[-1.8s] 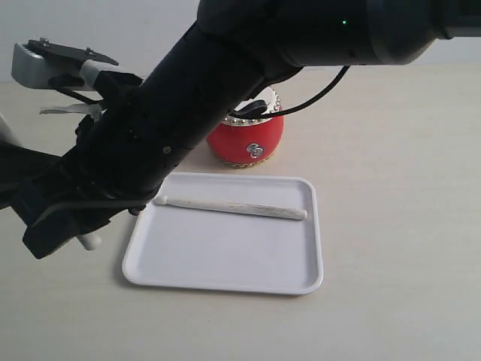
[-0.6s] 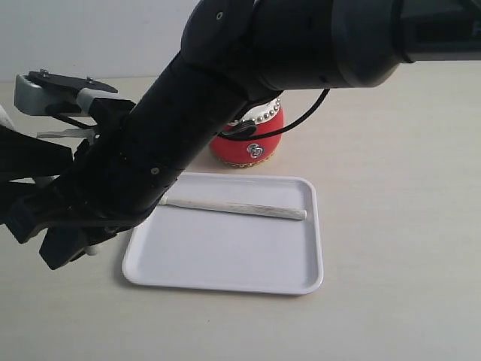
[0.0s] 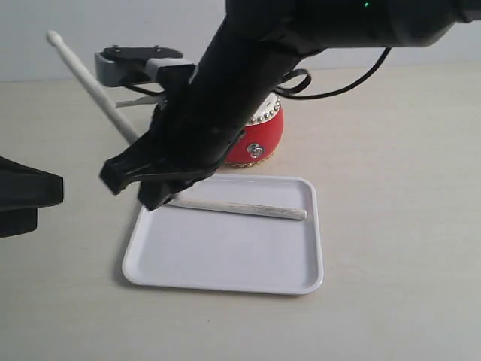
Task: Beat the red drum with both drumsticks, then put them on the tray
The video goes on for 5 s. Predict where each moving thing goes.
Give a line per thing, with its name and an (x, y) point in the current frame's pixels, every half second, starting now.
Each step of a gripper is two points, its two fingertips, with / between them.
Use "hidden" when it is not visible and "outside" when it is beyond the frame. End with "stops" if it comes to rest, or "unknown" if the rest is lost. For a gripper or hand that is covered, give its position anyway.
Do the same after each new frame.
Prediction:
white wooden drumstick: (113, 117) (173, 175) (220, 241) (224, 254) (220, 244) (220, 251) (222, 258) stops
robot's left gripper: (41, 218)/(70, 192) (33, 213)/(34, 213) (32, 223)/(32, 223) (32, 226)/(32, 226) (32, 226)/(32, 226) (32, 230)/(33, 230) (28, 238)/(28, 238) (6, 230)/(7, 230) outside outside outside
robot's right gripper: (145, 203)/(156, 198) (266, 217)/(268, 206) (298, 279)/(298, 269) (303, 288)/(303, 278) (288, 273)/(288, 263) (290, 269)/(290, 258) (282, 269)/(287, 252) (253, 197)/(253, 197) (331, 125)/(331, 125) (405, 54)/(405, 54) (433, 23)/(433, 23)

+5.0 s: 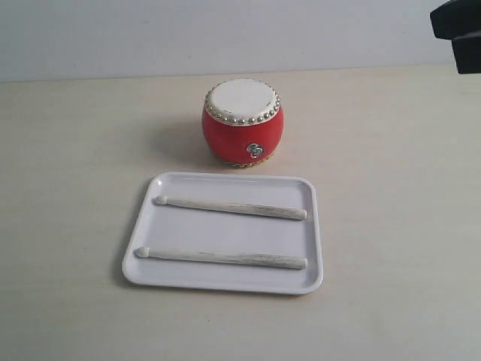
robot's right gripper: (433, 23)/(433, 23) (423, 24)/(424, 24) (423, 27)/(423, 27) (423, 27)/(423, 27) (423, 27)/(423, 27) (423, 27)/(423, 27) (423, 27)/(423, 27) (423, 27)/(423, 27) outside outside outside

